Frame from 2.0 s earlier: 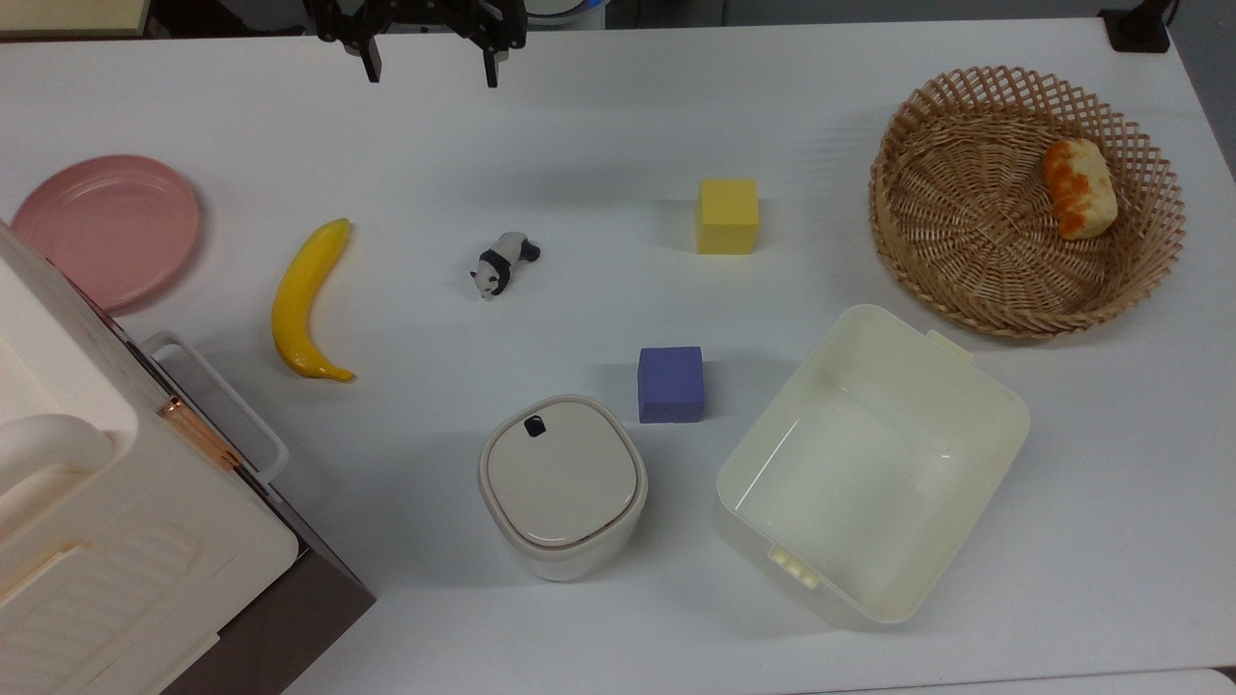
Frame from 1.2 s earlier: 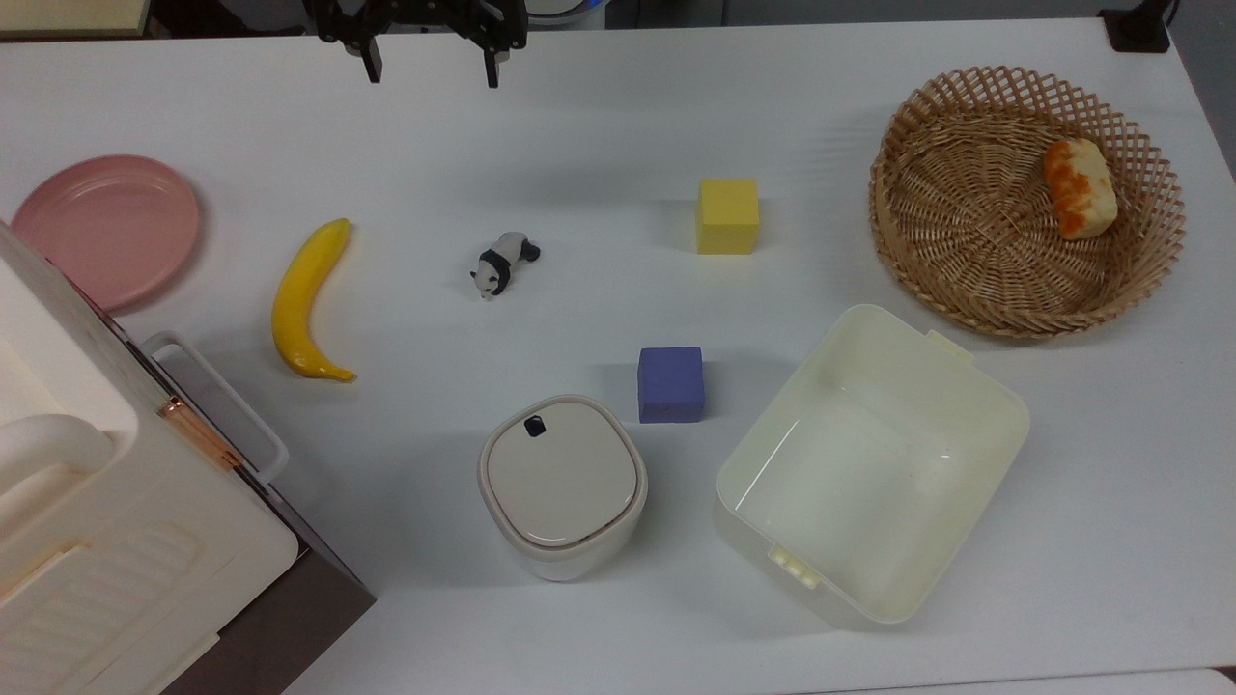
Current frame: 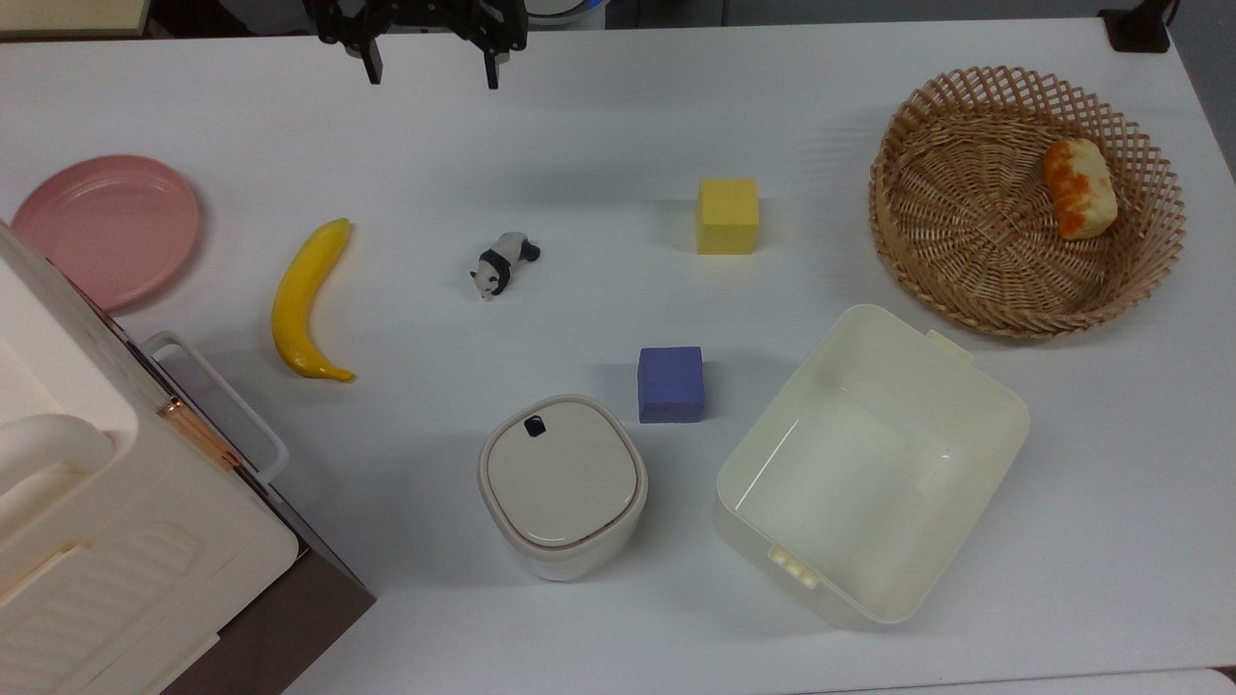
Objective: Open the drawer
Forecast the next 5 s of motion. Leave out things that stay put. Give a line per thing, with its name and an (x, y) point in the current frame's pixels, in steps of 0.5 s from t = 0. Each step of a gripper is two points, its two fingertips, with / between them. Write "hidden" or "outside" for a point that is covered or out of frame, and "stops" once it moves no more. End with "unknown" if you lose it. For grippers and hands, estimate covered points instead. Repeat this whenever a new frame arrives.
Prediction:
gripper: (383, 79)/(490, 83) (361, 95)/(468, 101) (313, 107)/(419, 119) (263, 158)/(368, 176) (232, 183)/(339, 204) (224, 193)/(331, 215) (204, 248)/(316, 249) (191, 302)/(296, 289) (207, 354)/(311, 343) (203, 351)/(308, 341) (170, 347)/(281, 331)

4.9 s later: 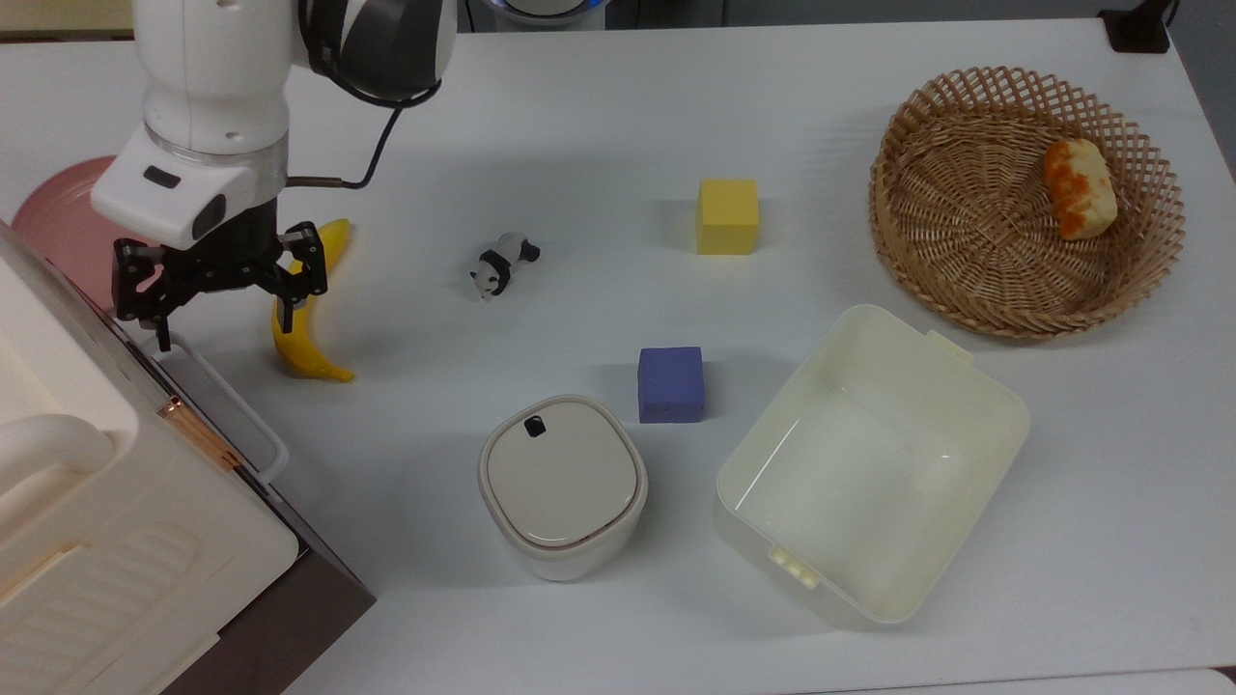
wooden drawer with white handle: (127, 483) (127, 483) (127, 483) (127, 483) (127, 483) (130, 481) (138, 472) (164, 449) (207, 410) (242, 382) (280, 364)
dark brown cabinet: (120, 525) (120, 525) (120, 525) (120, 525) (120, 525) (120, 525) (120, 525) (120, 525) (120, 525) (128, 517) (142, 510)
cream storage case with handle: (89, 498) (89, 498) (89, 498) (89, 498) (89, 498) (89, 498) (89, 498) (89, 498) (89, 498) (99, 486) (113, 477)
gripper: (169, 343)/(281, 330) (160, 355)/(269, 331) (165, 360)/(269, 332) (201, 395)/(291, 364) (217, 425)/(287, 399) (227, 422)/(249, 414) (227, 418)/(242, 413) (263, 387)/(277, 382) (306, 348)/(319, 343) (343, 317)/(355, 312) (393, 299)/(405, 293)

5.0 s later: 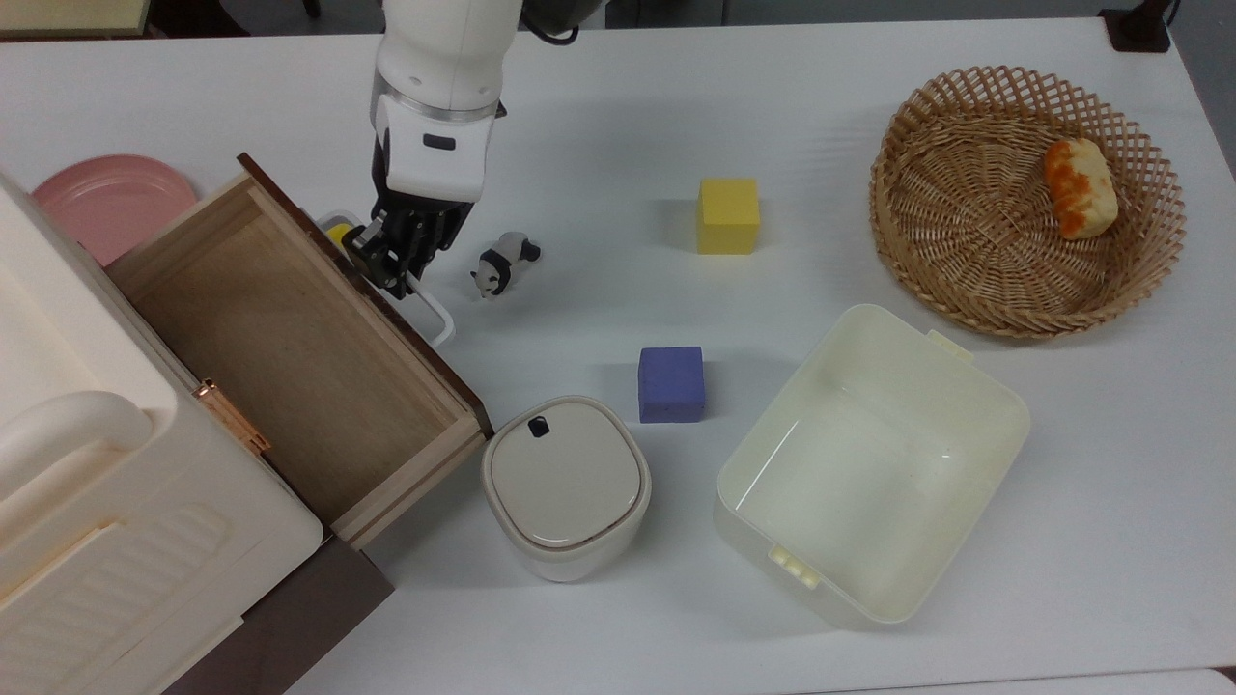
gripper: (395, 299)/(406, 293) (430, 297)/(445, 287) (424, 303)/(473, 275) (439, 260)/(528, 242) (491, 233)/(589, 239) (416, 122)/(518, 131) (373, 93)/(477, 102) (392, 101)/(495, 109) (405, 103)/(508, 110) (424, 109)/(527, 114) (427, 112)/(530, 117)

